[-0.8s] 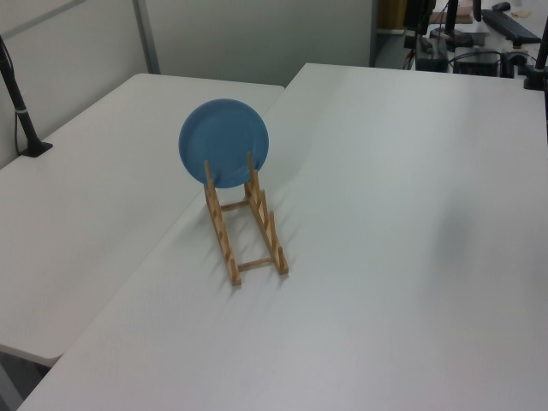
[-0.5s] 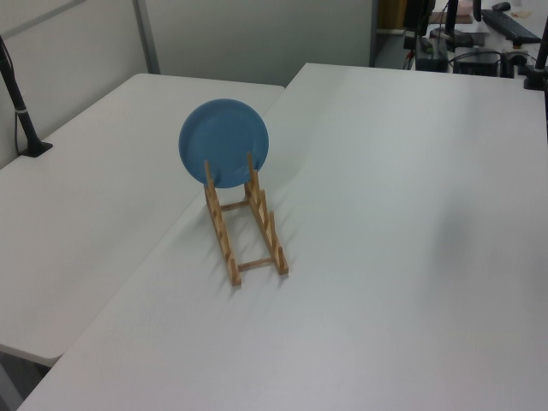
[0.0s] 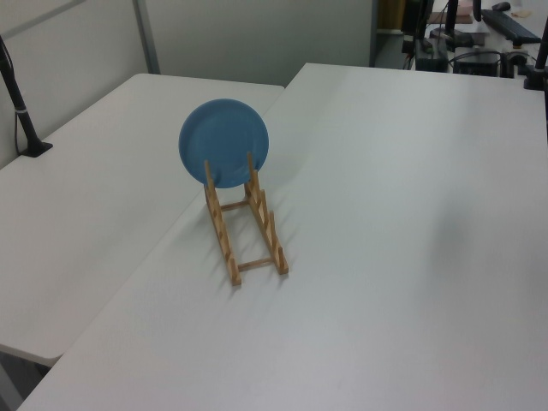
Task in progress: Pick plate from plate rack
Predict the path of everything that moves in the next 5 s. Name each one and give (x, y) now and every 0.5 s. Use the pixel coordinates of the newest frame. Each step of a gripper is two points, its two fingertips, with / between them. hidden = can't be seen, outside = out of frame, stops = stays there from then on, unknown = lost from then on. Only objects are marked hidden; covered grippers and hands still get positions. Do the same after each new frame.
blue plate: (223, 143) (223, 143) (223, 143) (223, 143) (223, 143) (223, 143) (223, 143) (223, 143) (219, 139) (213, 110) (230, 76)
gripper: (418, 40)/(407, 53) (416, 41)/(409, 55) (392, 19)/(388, 35) (332, 7)/(323, 23) (292, 44)/(279, 67) (276, 84)/(261, 108) (262, 96)/(243, 119) (253, 106)/(241, 120) (246, 112)/(244, 114) (242, 91)/(241, 93) (260, 44)/(258, 45)

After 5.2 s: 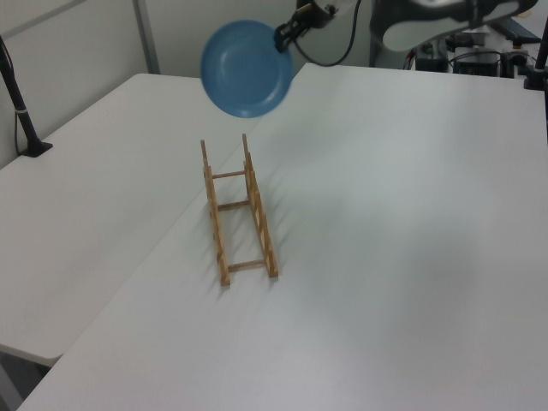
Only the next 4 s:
blue plate: (247, 69) (335, 83) (400, 144) (408, 181) (407, 191) (407, 197) stops
gripper: (283, 49)/(280, 50) (352, 53)/(351, 54) (413, 114)/(413, 115) (407, 152)/(407, 153) (408, 166)/(408, 167) (412, 172)/(411, 175) (415, 110)/(410, 119) (425, 56)/(406, 64) (426, 53)/(408, 67)

